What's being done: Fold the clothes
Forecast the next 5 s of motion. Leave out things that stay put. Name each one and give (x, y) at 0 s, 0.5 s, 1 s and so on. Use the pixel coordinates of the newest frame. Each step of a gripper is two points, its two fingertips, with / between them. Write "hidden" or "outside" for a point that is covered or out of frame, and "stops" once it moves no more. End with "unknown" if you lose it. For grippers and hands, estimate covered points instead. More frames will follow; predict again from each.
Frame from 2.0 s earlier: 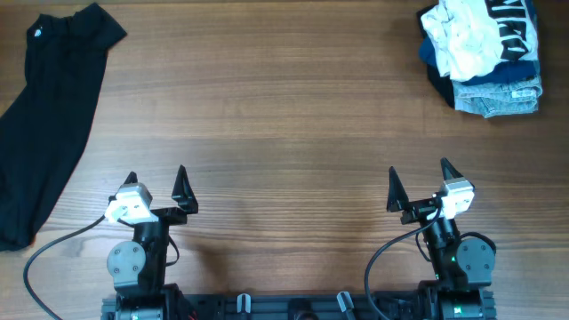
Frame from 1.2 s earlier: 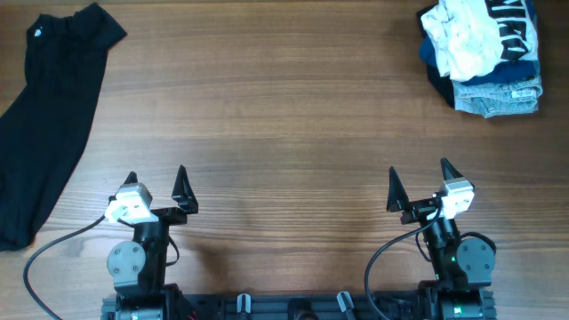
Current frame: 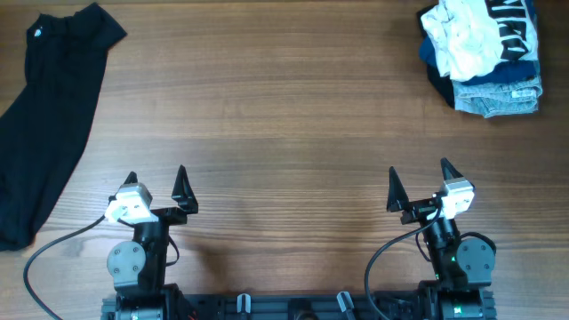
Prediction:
black t-shirt: (48, 122) (48, 122) (48, 122) (48, 122) (48, 122) (48, 122) (48, 122) (48, 122) (69, 115) (131, 97) (200, 94)
robot's left gripper: (134, 173)/(178, 166) (133, 169)/(178, 164) (130, 153)/(177, 149) (124, 98)/(171, 84) (76, 118)/(113, 94) (5, 165)/(39, 142) outside/(24, 155) (20, 177)/(38, 167) (43, 173)/(43, 173) (183, 106)/(183, 106) (315, 92)/(328, 95)
robot's right gripper: (393, 168)/(440, 159) (410, 160)/(470, 145) (377, 51)/(428, 14) (362, 32)/(402, 2) (357, 32)/(390, 6) (327, 48)/(355, 26) (322, 51)/(349, 29) (324, 50)/(351, 29) (326, 46)/(349, 27) (333, 35)/(357, 22) (435, 12)/(462, 13)

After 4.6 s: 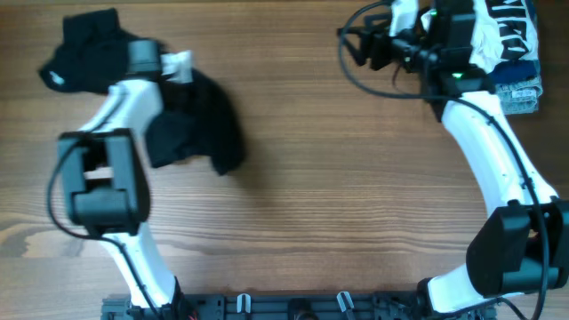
black t-shirt: (156, 92) (211, 94) (244, 96) (244, 96) (244, 96) (235, 103) (196, 103) (197, 106) (197, 108) (218, 102) (243, 93)
robot's left gripper: (219, 99)/(219, 99) (308, 90)/(332, 94) (166, 79)/(200, 65) (110, 101)/(145, 85) (135, 94)/(142, 92) (112, 55)/(112, 55) (121, 5)/(121, 5) (111, 9)/(111, 9) (119, 31)/(119, 31) stops
robot's right gripper: (347, 30)/(371, 19) (436, 12)/(462, 14) (391, 20)/(417, 17) (358, 38)/(382, 32) (358, 38)/(382, 33) (361, 49)/(378, 47) (333, 77)/(352, 70) (281, 126)/(300, 112) (290, 123)/(304, 114) (288, 130)/(303, 122) (313, 113)/(313, 113)

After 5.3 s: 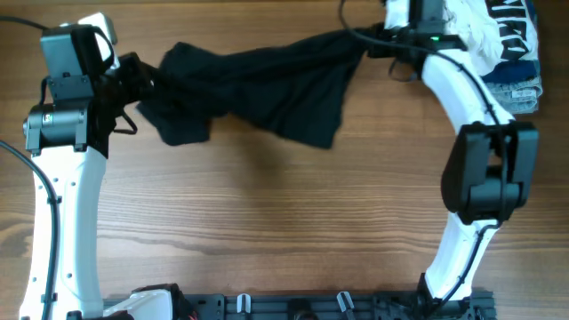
black t-shirt: (258, 88) (264, 89) (265, 90) (266, 90) (265, 76) (253, 60) (256, 113) (265, 146) (270, 134) (275, 124) (275, 124)
robot's left gripper: (134, 73)/(134, 73) (178, 89)/(178, 89) (168, 88)/(168, 88) (168, 88)/(169, 88) (149, 76)/(150, 76) (62, 31)/(62, 31) outside (59, 65)/(59, 65) (153, 42)/(153, 42) (148, 22)/(187, 13) (138, 122)/(182, 103)
robot's right gripper: (370, 34)/(370, 34) (351, 61)/(385, 64) (322, 142)/(347, 141) (322, 136)/(340, 136) (363, 93)/(363, 93) outside (483, 9)/(483, 9) (451, 40)/(452, 40) (376, 43)/(377, 44) (360, 0)/(389, 5) (356, 22)/(392, 24)

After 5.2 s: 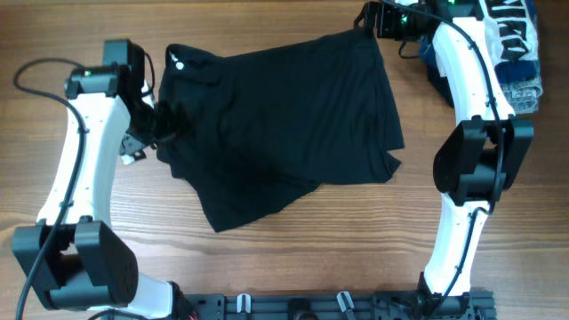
black t-shirt: (275, 124) (275, 124) (271, 120) (263, 117) (256, 116) (254, 116) (254, 116) (253, 118) (253, 118) (255, 115) (255, 114)
robot's left gripper: (145, 153)/(186, 133) (163, 170)/(175, 158) (152, 140)/(152, 140) (112, 113)/(144, 91) (145, 178)/(180, 159) (154, 192)/(182, 180) (174, 189)/(174, 189) (161, 177)/(161, 177) (179, 179)/(179, 179) (163, 118)/(177, 112) (147, 124)/(190, 107)
robot's right gripper: (356, 25)/(392, 27) (356, 27)/(392, 28) (356, 28)/(391, 29) (355, 30)/(391, 31) (355, 34)/(390, 35) (355, 34)/(390, 35) (355, 35)/(391, 36) (355, 40)/(391, 42) (355, 45)/(391, 48) stops

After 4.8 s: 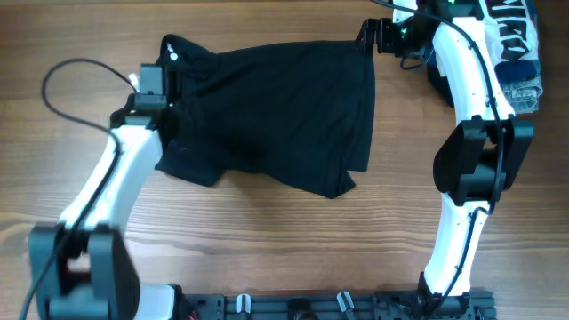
black t-shirt: (255, 114) (255, 114) (255, 114) (255, 114) (255, 117) (256, 125) (258, 131) (258, 132) (258, 132) (252, 120) (251, 112)
robot's left gripper: (151, 126)/(191, 109) (190, 150)/(227, 152) (202, 179)/(224, 180) (199, 170)/(211, 172) (201, 190)/(201, 190) (221, 205)/(222, 205) (208, 213)/(243, 208) (169, 136)/(203, 127) (166, 138)/(201, 132) (159, 93)/(197, 90) (150, 90)/(190, 87)
robot's right gripper: (355, 46)/(391, 49) (355, 46)/(391, 49) (355, 46)/(391, 49) (355, 46)/(391, 48) (355, 46)/(391, 48) (357, 58)/(390, 62) (357, 67)/(391, 74) (353, 58)/(388, 64) (352, 57)/(387, 63) (352, 56)/(387, 62) (358, 60)/(397, 67)

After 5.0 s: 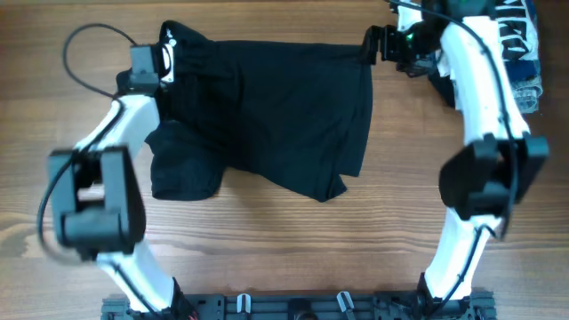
robot's left gripper: (150, 90)/(190, 87) (116, 107)/(165, 92) (131, 124)/(177, 108) (136, 129)/(181, 113) (136, 131)/(181, 115) (136, 131)/(181, 115) (137, 138)/(181, 121) (133, 171)/(177, 149) (147, 195)/(186, 172) (147, 188)/(180, 177) (164, 186)/(164, 186)
robot's right gripper: (358, 60)/(397, 67) (326, 124)/(360, 124) (314, 179)/(341, 175) (325, 195)/(333, 192) (327, 191)/(327, 191) (356, 169)/(362, 169) (349, 163)/(372, 167) (334, 173)/(360, 174) (345, 165)/(345, 165) stops

